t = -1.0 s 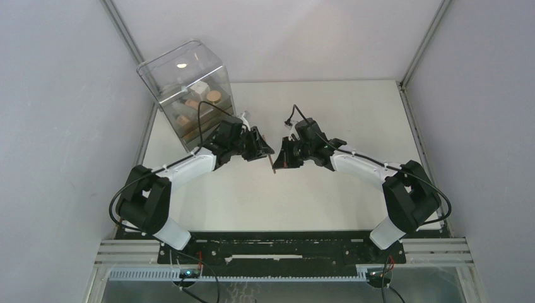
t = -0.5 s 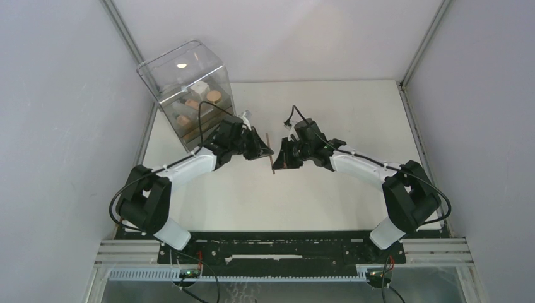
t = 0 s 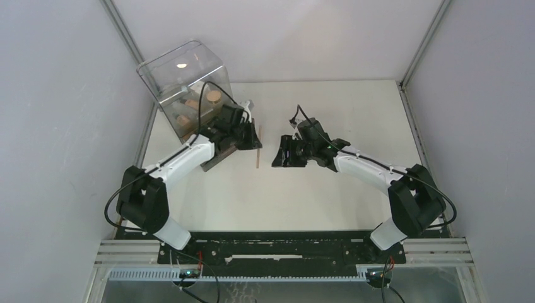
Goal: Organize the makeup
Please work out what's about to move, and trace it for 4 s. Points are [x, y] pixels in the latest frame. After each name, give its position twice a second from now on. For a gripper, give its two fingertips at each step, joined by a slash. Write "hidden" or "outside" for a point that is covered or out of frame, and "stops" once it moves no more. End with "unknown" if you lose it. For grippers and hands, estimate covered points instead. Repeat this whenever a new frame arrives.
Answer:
thin pink makeup pencil: [258, 146] [229, 146] [226, 148] hidden hidden hidden hidden hidden hidden
clear organizer drawer: [222, 146] [222, 146] [222, 146] [222, 146] [217, 140] [213, 135] [209, 131] [205, 126] hidden
robot's left gripper: [261, 146]/[261, 146] [218, 135]/[218, 135] [204, 125]/[218, 132] [247, 145]/[248, 145] [230, 146]/[230, 146] [221, 133]/[221, 133] [224, 142]/[224, 142] [213, 126]/[214, 127] [230, 103]/[241, 107]
robot's right gripper: [273, 164]/[283, 165] [280, 167]/[290, 168] [280, 167]/[290, 168] [282, 166]/[293, 168] [288, 165]/[298, 167] [291, 163]/[300, 165] [291, 164]/[300, 167] [293, 165]/[302, 168] [303, 157]/[316, 160]

